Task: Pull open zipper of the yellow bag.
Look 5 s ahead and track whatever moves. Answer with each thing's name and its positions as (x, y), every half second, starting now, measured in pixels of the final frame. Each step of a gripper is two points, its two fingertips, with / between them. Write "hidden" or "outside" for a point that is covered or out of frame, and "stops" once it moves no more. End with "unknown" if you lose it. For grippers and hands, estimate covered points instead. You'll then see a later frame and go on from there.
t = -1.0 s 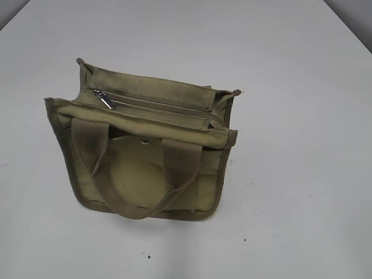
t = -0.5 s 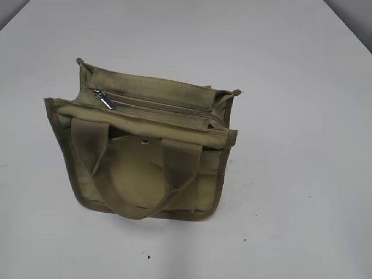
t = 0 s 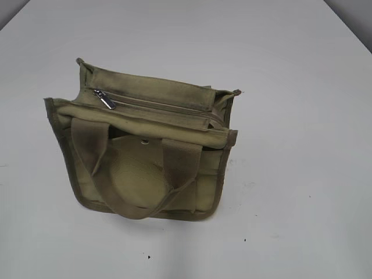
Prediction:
yellow canvas bag: (145, 143) (145, 143) (145, 143) (145, 143) (146, 144) (147, 145) (148, 147) (148, 147) (148, 148) stops
left gripper: outside outside outside (92, 60)/(71, 76) (93, 62)/(76, 75) (96, 63)/(85, 74) (98, 65)/(93, 73) (100, 65)/(96, 74) (105, 66)/(100, 74) (109, 68)/(105, 76) (114, 70)/(109, 77)
right gripper: outside outside outside (306, 45)/(308, 62) (260, 58)/(263, 70) (188, 78)/(193, 84) (117, 98)/(123, 98) (109, 106)/(117, 107) (114, 109)/(123, 114) (120, 109)/(127, 113) (125, 108)/(132, 112)

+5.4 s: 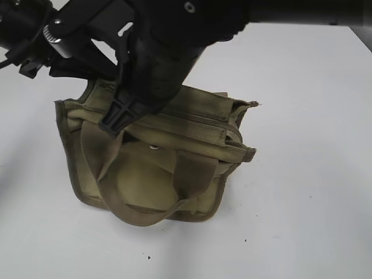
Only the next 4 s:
left gripper: (117, 72)/(113, 78) (116, 73)/(113, 80) (113, 73)/(110, 80) (108, 65)/(105, 74) outside outside outside outside outside
right gripper: (129, 108)/(135, 110) (217, 116)/(224, 118) (249, 113)/(255, 118) (239, 114)/(246, 120) outside outside outside outside outside

